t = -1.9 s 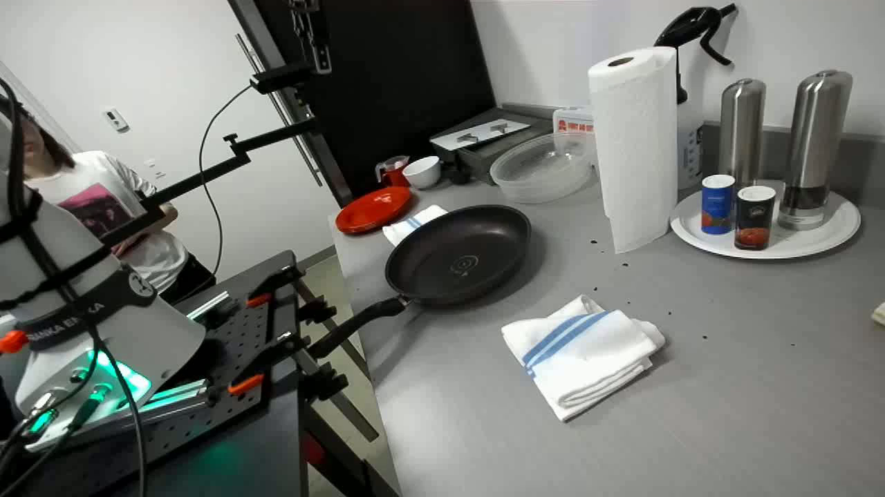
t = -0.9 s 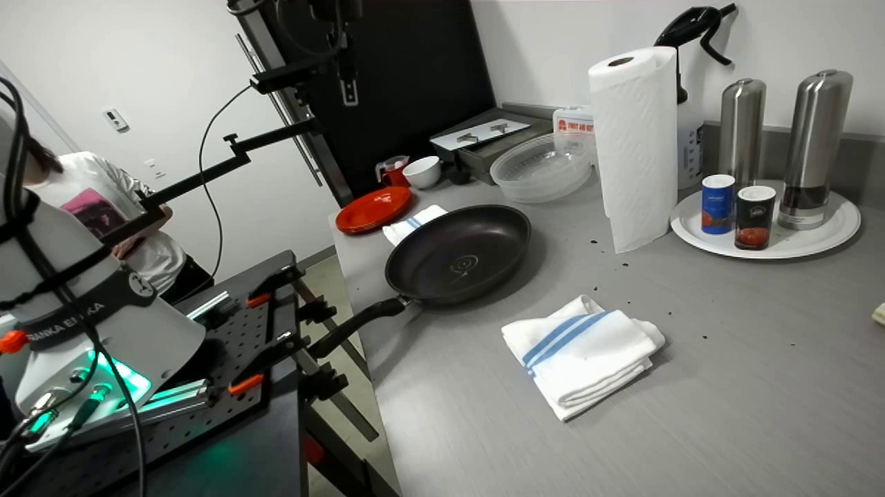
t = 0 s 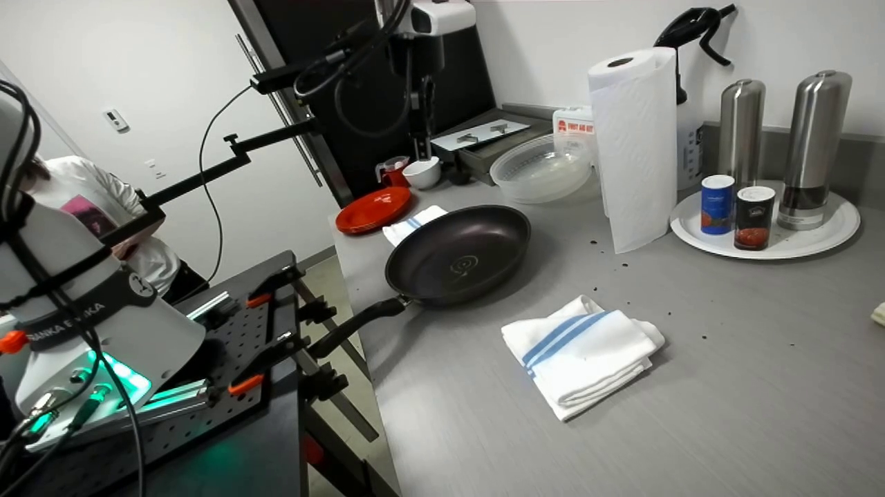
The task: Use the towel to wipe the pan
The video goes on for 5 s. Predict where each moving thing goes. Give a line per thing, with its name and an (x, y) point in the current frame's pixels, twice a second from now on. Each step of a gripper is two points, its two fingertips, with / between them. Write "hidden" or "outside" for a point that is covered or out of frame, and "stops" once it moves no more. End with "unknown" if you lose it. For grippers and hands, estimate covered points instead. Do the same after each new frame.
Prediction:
gripper: (426, 160)/(430, 137) (477, 180)/(480, 153) (517, 207)/(519, 178) (530, 230)/(535, 196) (526, 271)/(537, 232) (530, 309)/(544, 267) (559, 337)/(571, 292) (558, 356)/(571, 310) (557, 359)/(570, 314) (562, 361)/(574, 317) (569, 353)/(575, 333)

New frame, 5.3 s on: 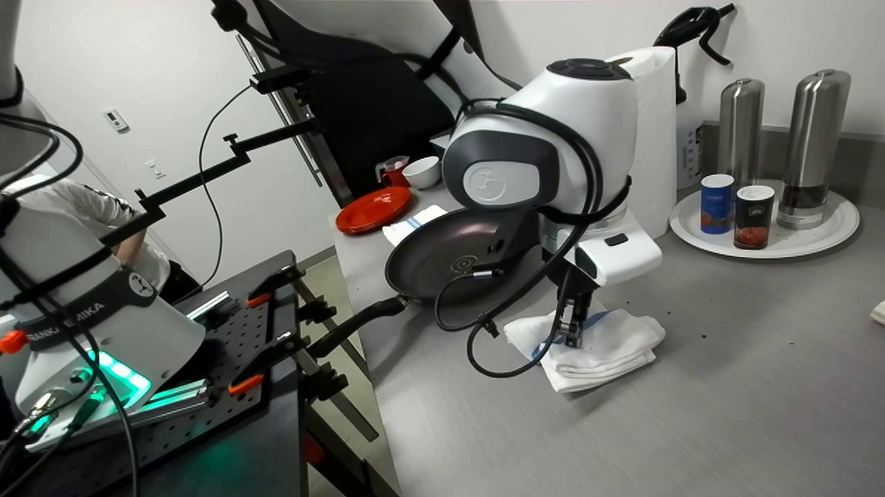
white towel with blue stripes: (586, 345) (586, 344) (592, 326) (577, 283) (547, 230) (518, 176) (496, 177) (481, 192) (486, 205) (491, 223) (505, 238)
gripper: (573, 346)/(575, 340) (573, 346)/(575, 339) (578, 329)/(580, 323) (585, 268)/(586, 262) (556, 197)/(556, 192) (512, 170)/(511, 166) (482, 176)/(481, 172) (476, 194)/(476, 191) (482, 206)/(481, 203) (486, 225)/(486, 221) (502, 242)/(501, 238)

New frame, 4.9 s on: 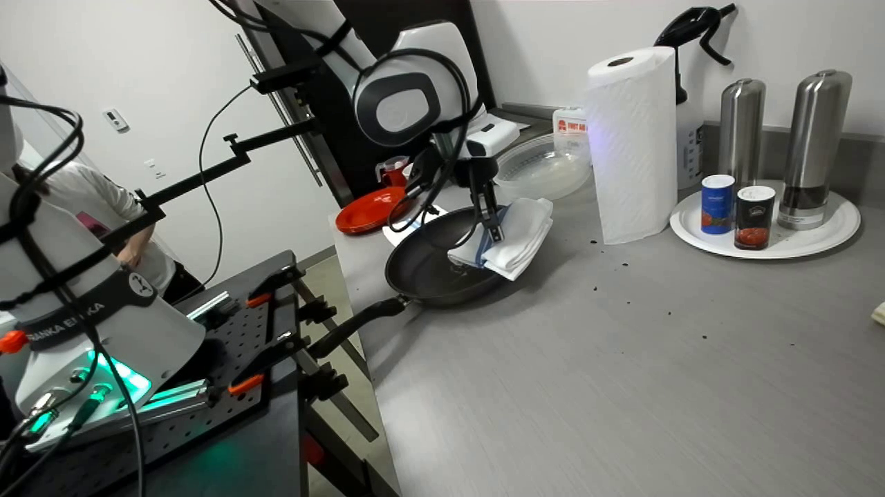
white towel with blue stripes: (505, 237) (508, 242) (511, 247) (506, 250) (498, 252) (491, 255) (476, 250) (460, 243) (449, 238) (442, 231) (445, 199)
gripper: (499, 240)/(499, 237) (508, 249)/(508, 246) (509, 252)/(508, 248) (508, 259)/(507, 256) (506, 270)/(506, 267) (493, 267)/(492, 264) (477, 258)/(477, 255) (460, 250)/(460, 247) (442, 246)/(443, 243) (443, 235)/(443, 232) (437, 192)/(438, 189)

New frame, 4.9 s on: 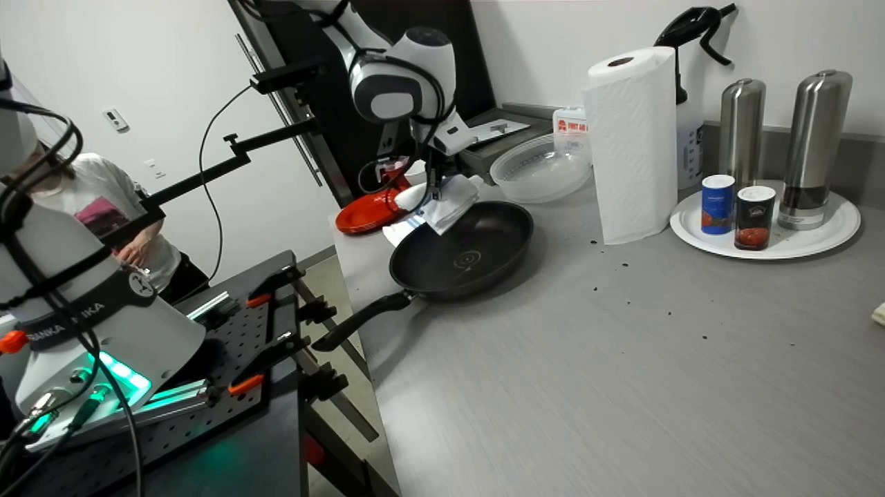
white towel with blue stripes: (441, 203) (471, 176) (520, 178) (551, 208) (574, 248) (585, 289) (582, 320) (580, 334) stops
gripper: (437, 198)/(438, 195) (462, 173)/(462, 170) (511, 171)/(512, 167) (547, 206)/(548, 201) (563, 247)/(564, 241) (572, 287)/(574, 281) (568, 317)/(570, 311) (564, 328)/(569, 317) (554, 335)/(568, 304) (537, 275)/(546, 239) (511, 228)/(517, 196)

